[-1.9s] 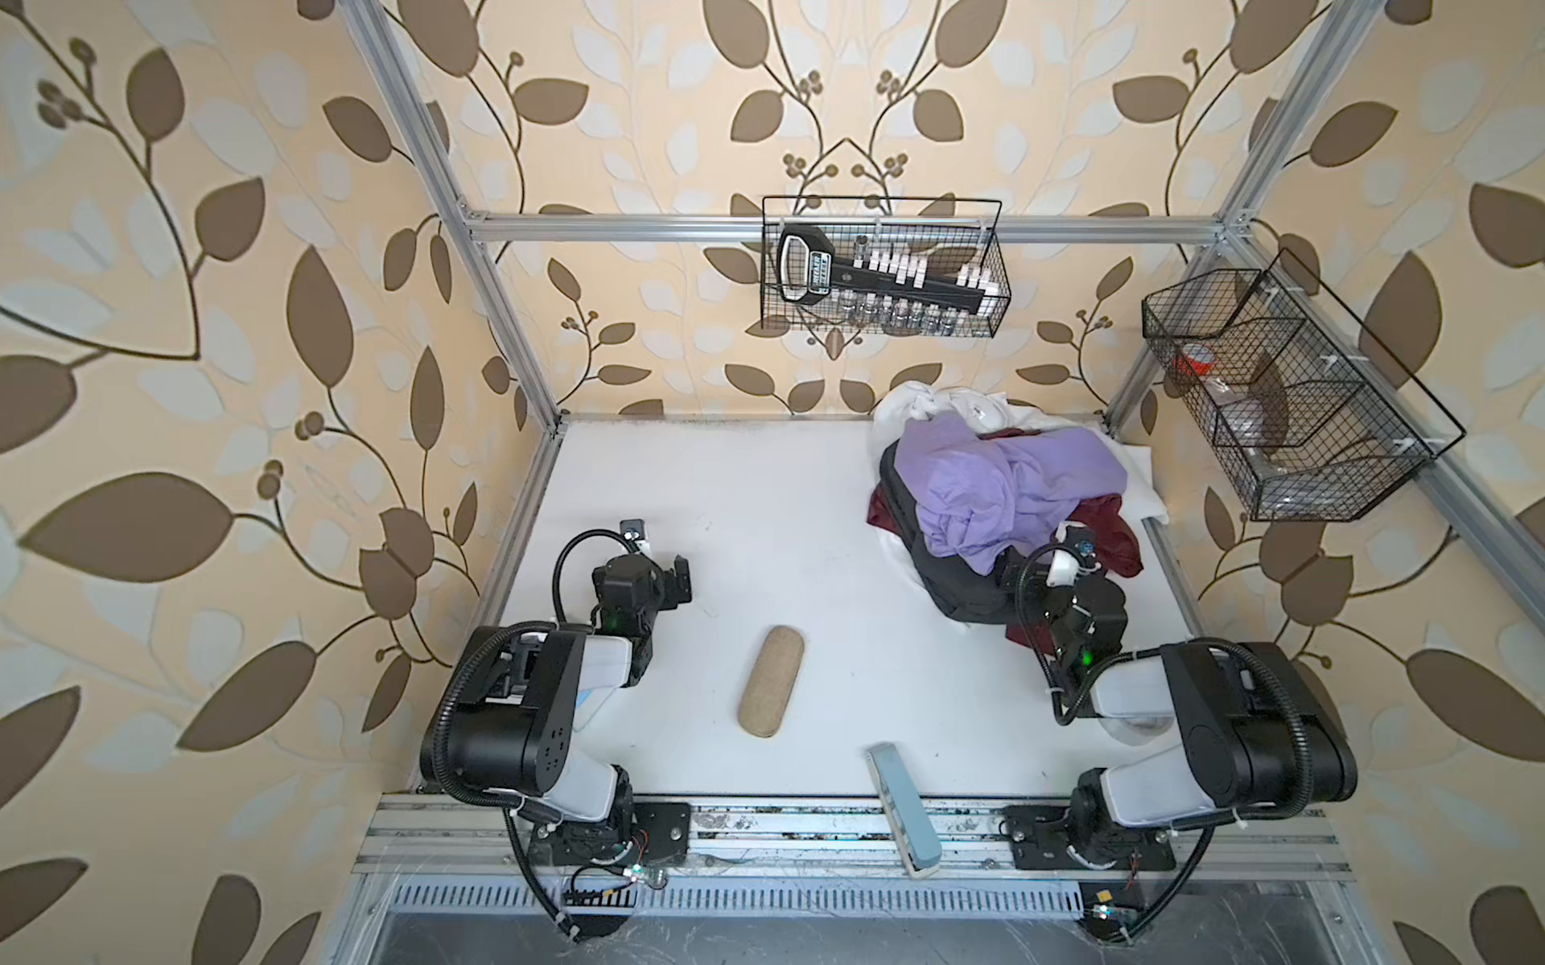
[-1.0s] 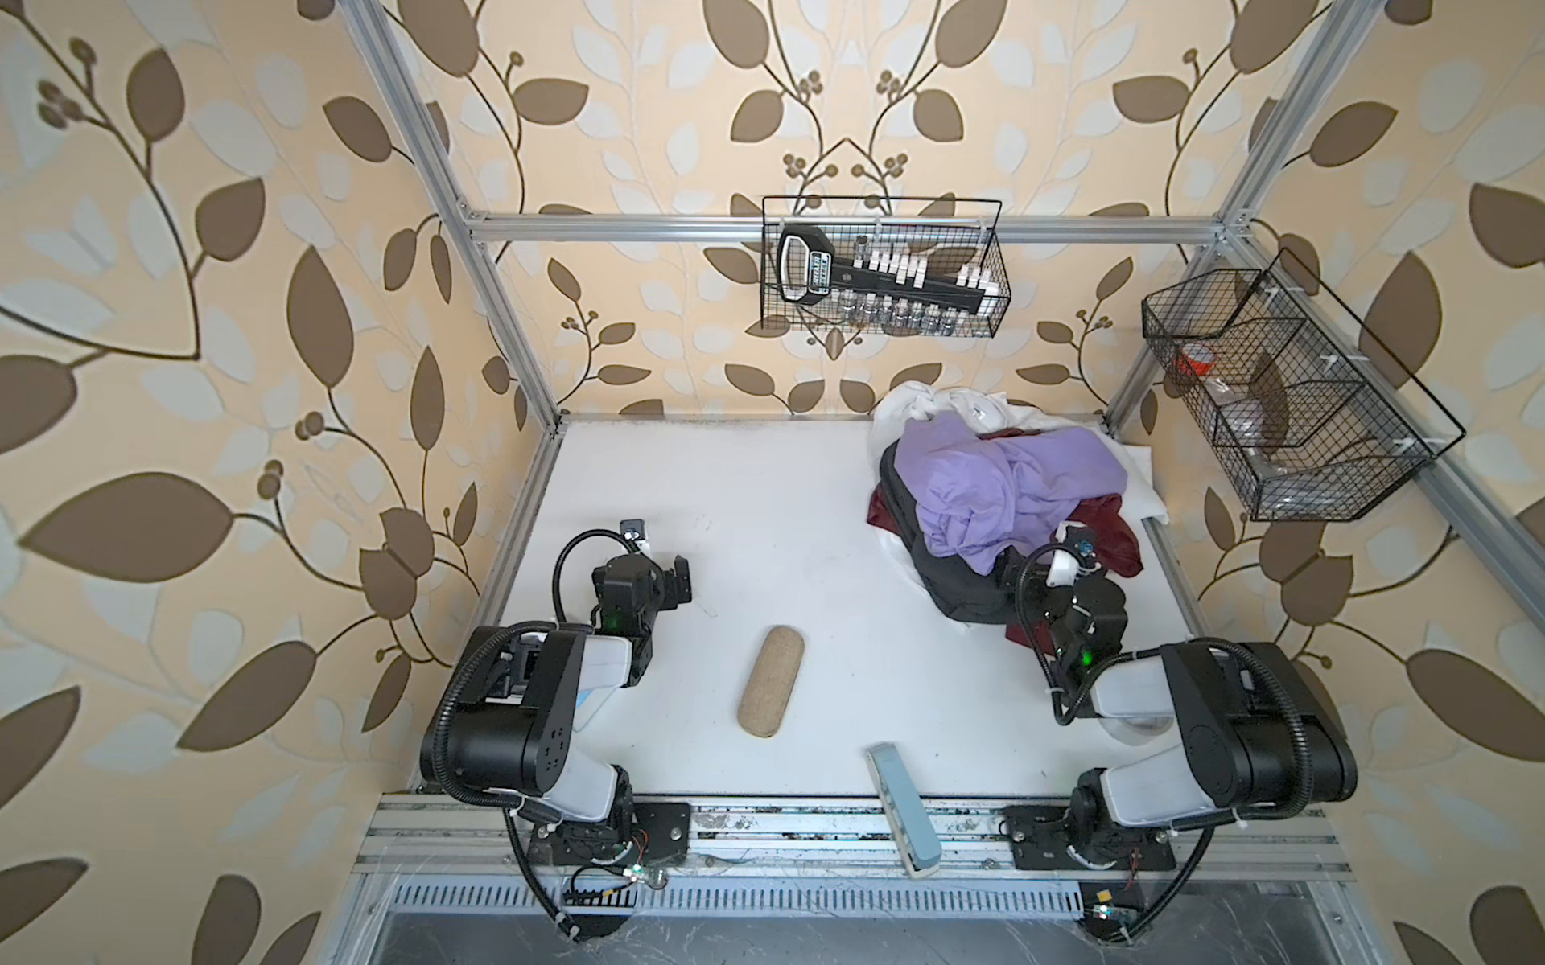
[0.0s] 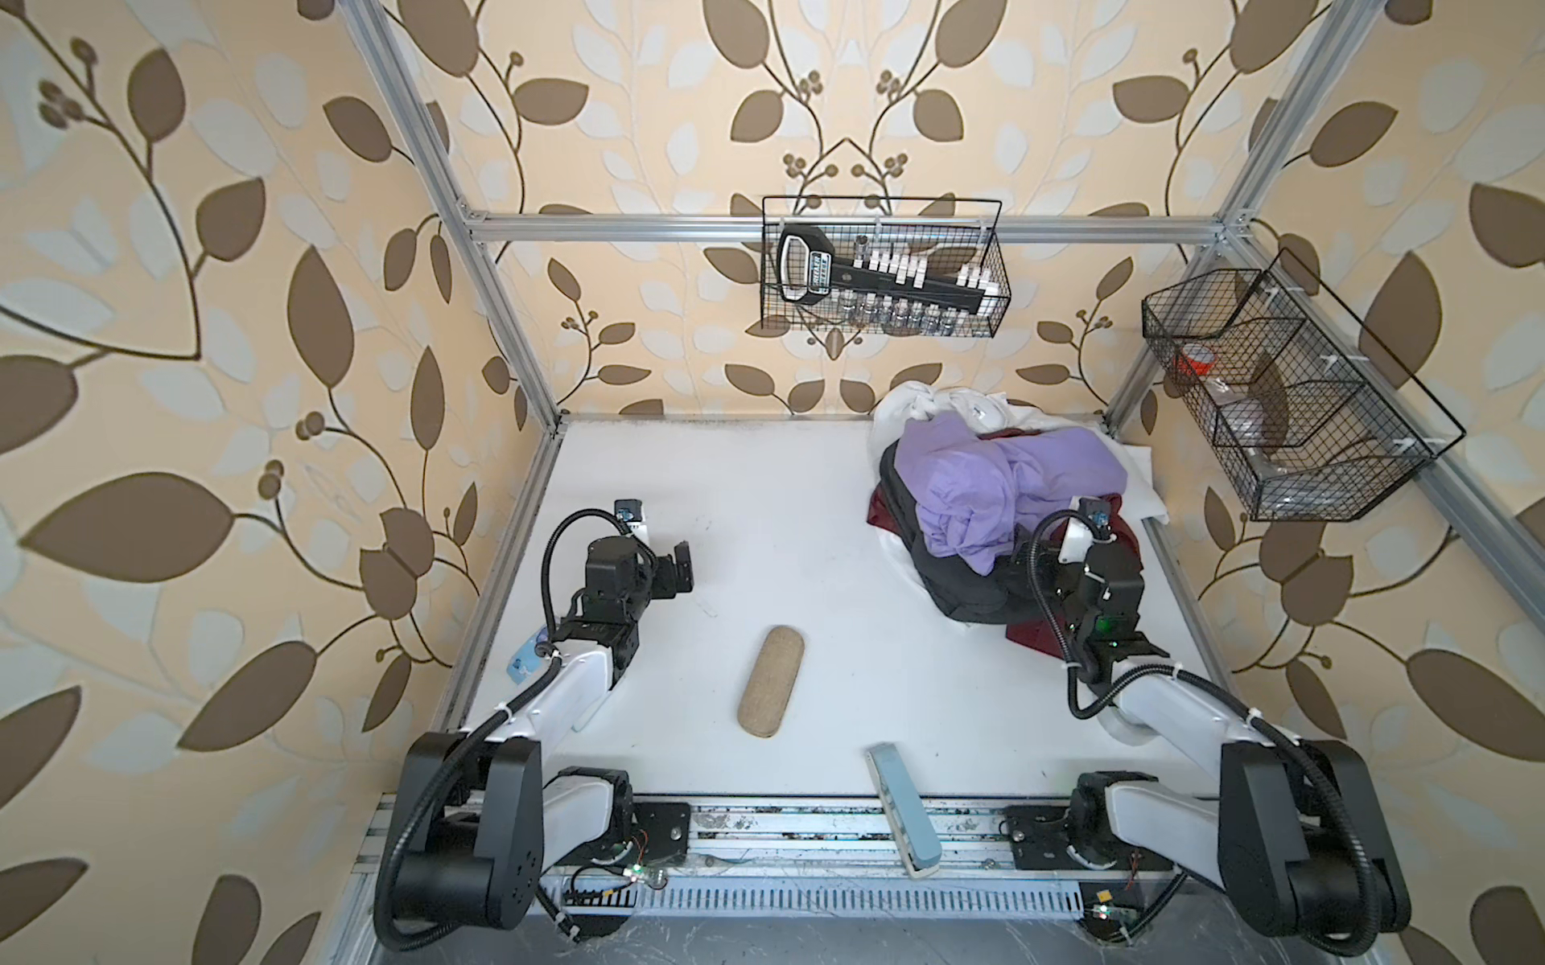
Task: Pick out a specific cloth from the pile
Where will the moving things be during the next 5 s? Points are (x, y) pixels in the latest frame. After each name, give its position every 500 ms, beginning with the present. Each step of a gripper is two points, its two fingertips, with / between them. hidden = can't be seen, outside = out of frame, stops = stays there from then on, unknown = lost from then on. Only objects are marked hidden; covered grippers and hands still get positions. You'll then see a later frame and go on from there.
lavender cloth: (997, 485) (997, 485) (997, 485) (997, 485) (997, 485) (997, 485) (998, 484) (999, 483) (1003, 477) (1011, 464) (1025, 450)
left gripper: (686, 543)/(633, 538) (748, 568)/(695, 550) (785, 608)/(745, 577) (803, 630)/(771, 592) stops
right gripper: (1019, 526)/(1067, 519) (1010, 515)/(1059, 503) (953, 555)/(995, 535) (922, 582)/(959, 558) (922, 595)/(952, 569) (924, 600)/(949, 574) (927, 595)/(946, 575) (935, 588)/(944, 578) (951, 563)/(958, 556) (987, 521)/(995, 514) (1048, 466)/(1055, 459)

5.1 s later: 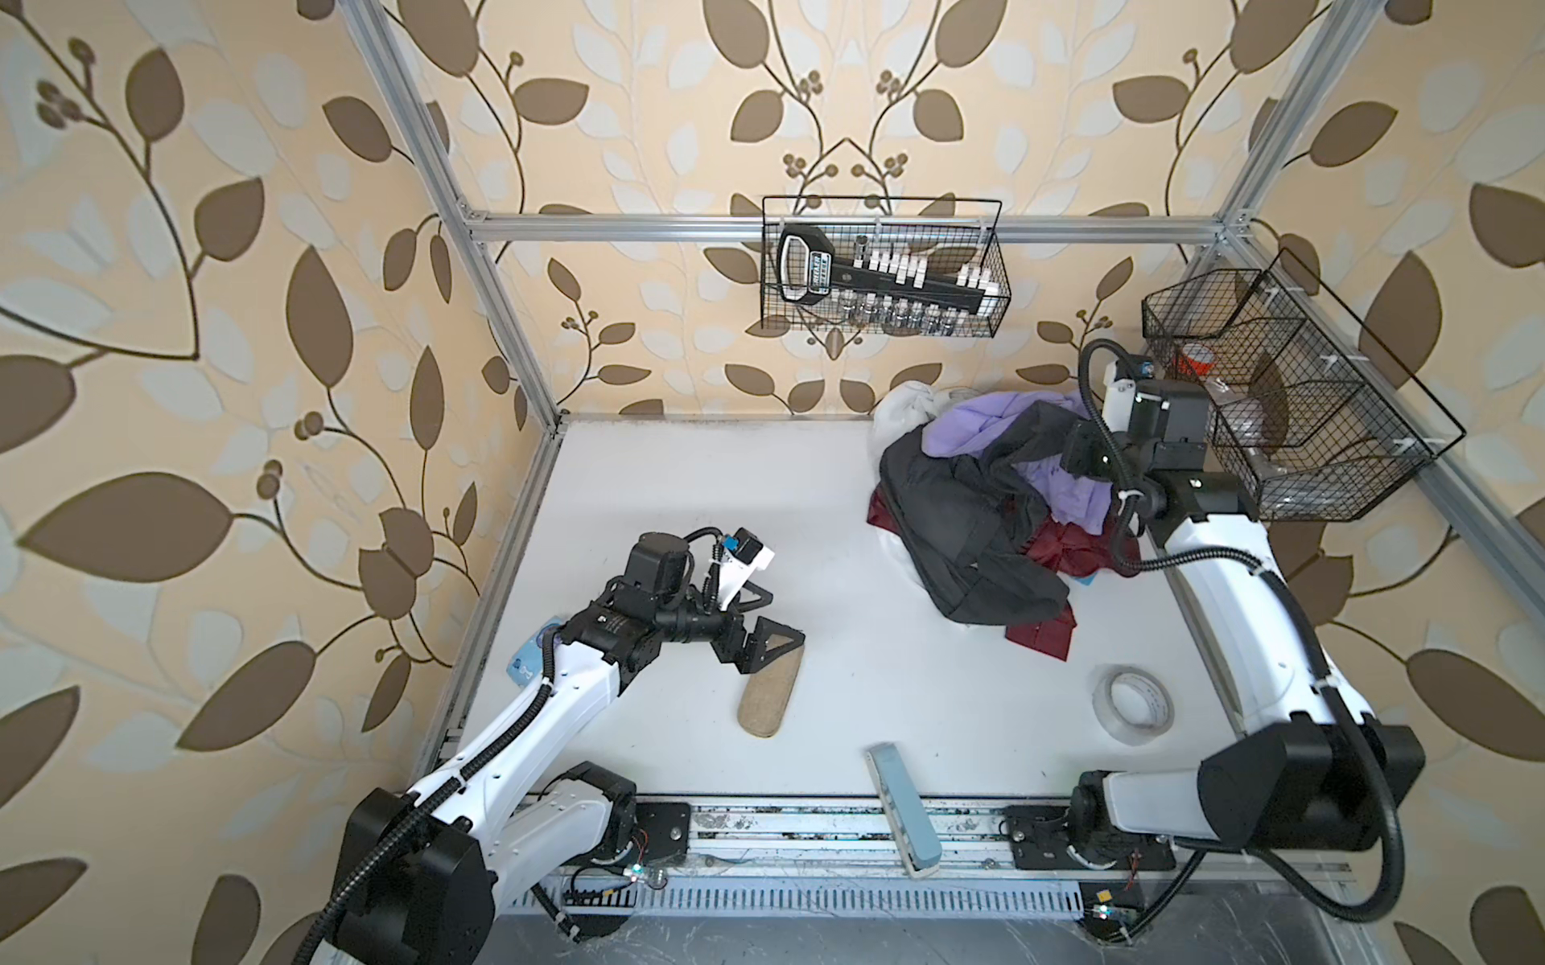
dark grey cloth: (980, 516) (977, 520) (972, 524) (971, 526) (970, 526) (971, 525) (975, 521) (985, 514) (987, 490) (987, 451) (875, 446)
right gripper: (1065, 451)/(1072, 444) (1026, 459)/(1038, 450) (981, 498)/(1008, 478) (938, 531)/(958, 508) (907, 543)/(923, 518) (918, 535)/(925, 525) (948, 524)/(955, 517) (980, 509)/(987, 502) (999, 492)/(1007, 485) (1028, 473)/(1036, 466) (899, 456)/(905, 447)

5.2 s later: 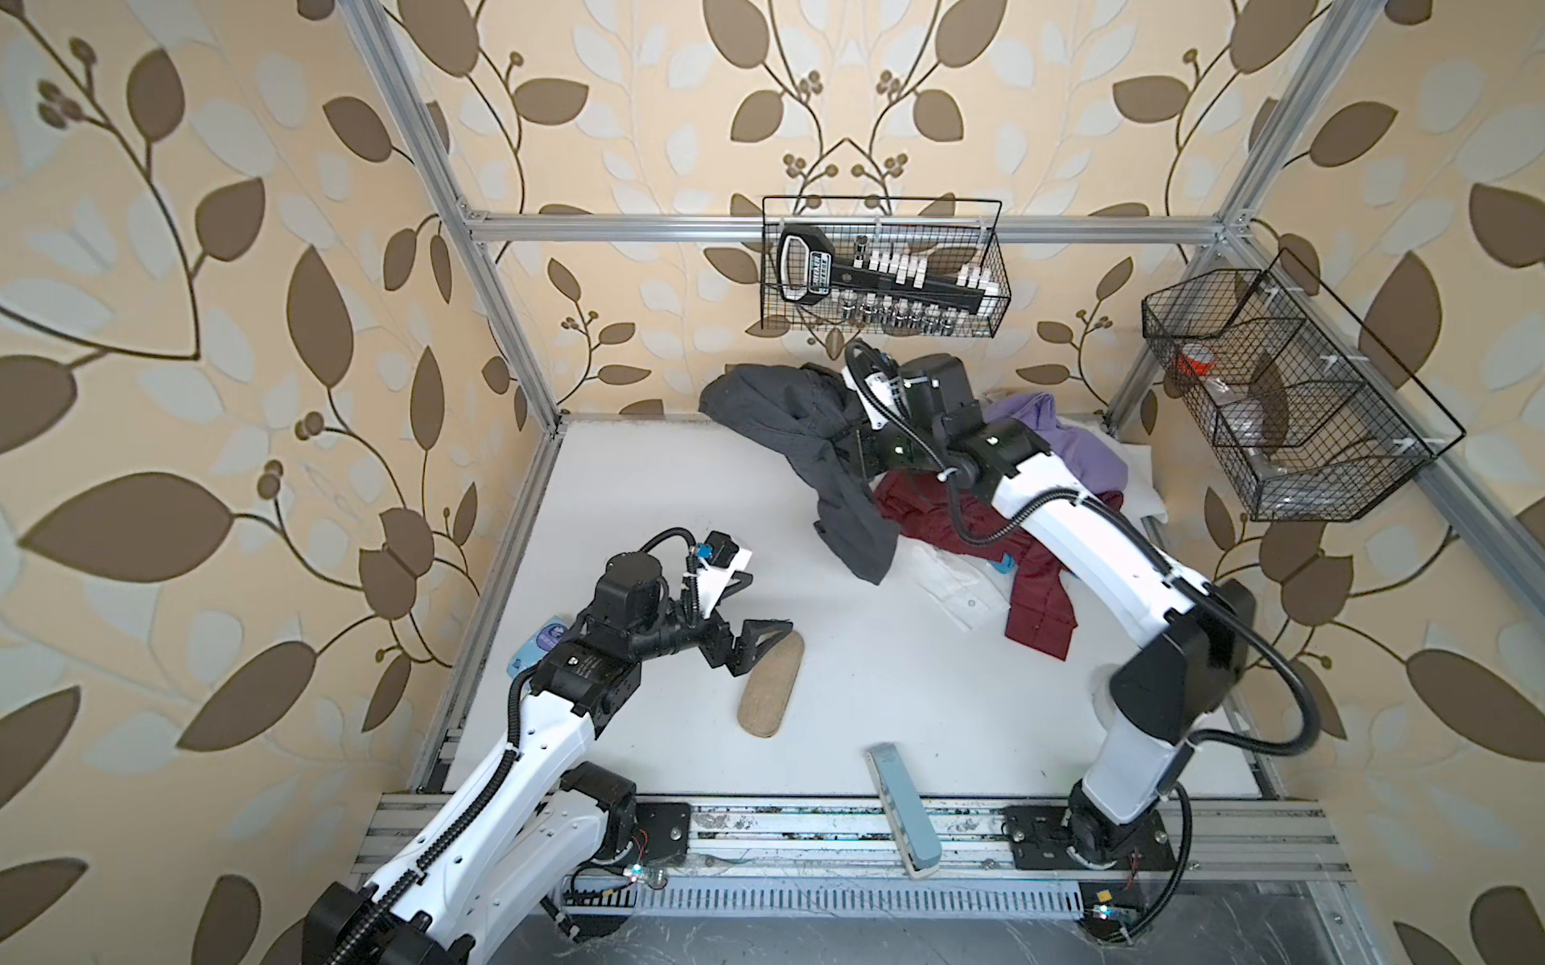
dark grey cloth: (830, 444) (736, 451) (688, 500) (660, 522) (649, 531) (647, 531) (645, 531) (645, 529) (648, 522) stops
right gripper: (847, 449)/(852, 439) (746, 451)/(748, 441) (686, 503)/(688, 494) (665, 524)/(667, 515) (668, 529)/(671, 514) (659, 535)/(667, 518) (657, 542)/(668, 525) (679, 548)/(686, 538) (683, 536)/(687, 526) (694, 532)/(700, 510) (724, 533)/(734, 497)

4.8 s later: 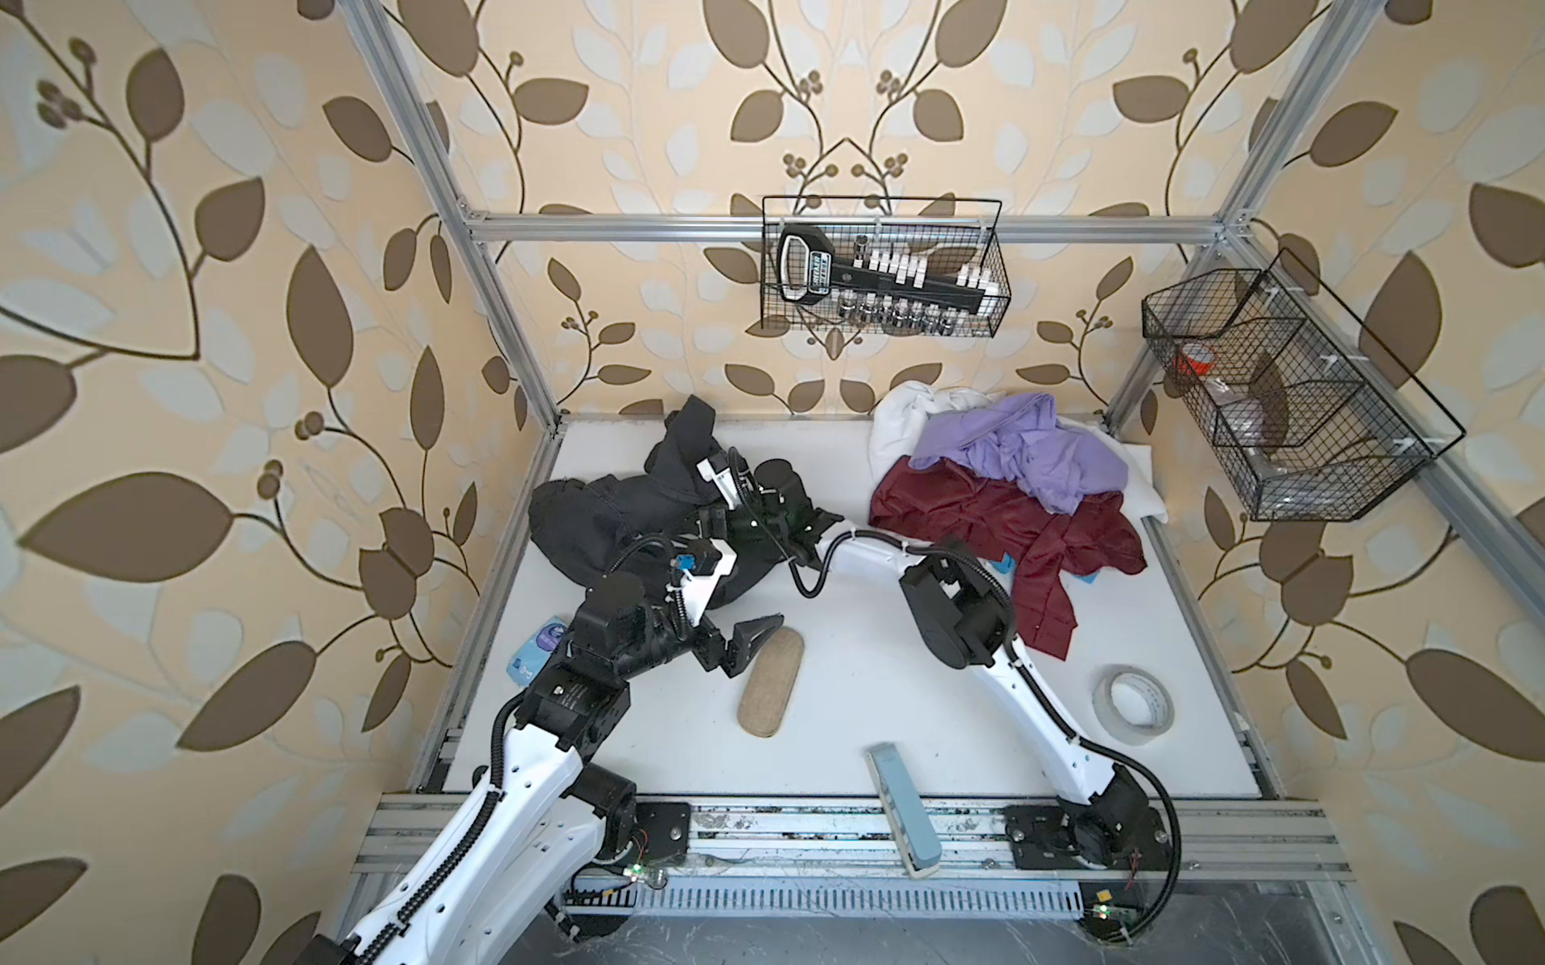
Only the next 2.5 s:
left gripper: (785, 618)/(736, 569) (785, 622)/(734, 574) (729, 580)/(676, 566) (663, 580)/(610, 575) (673, 569)/(624, 564) (681, 565)/(633, 560)
right gripper: (700, 533)/(707, 499) (751, 533)/(765, 495) (949, 531)/(982, 503) (1015, 554)/(1058, 538) (1025, 559)/(1070, 548) (1009, 560)/(1055, 549)

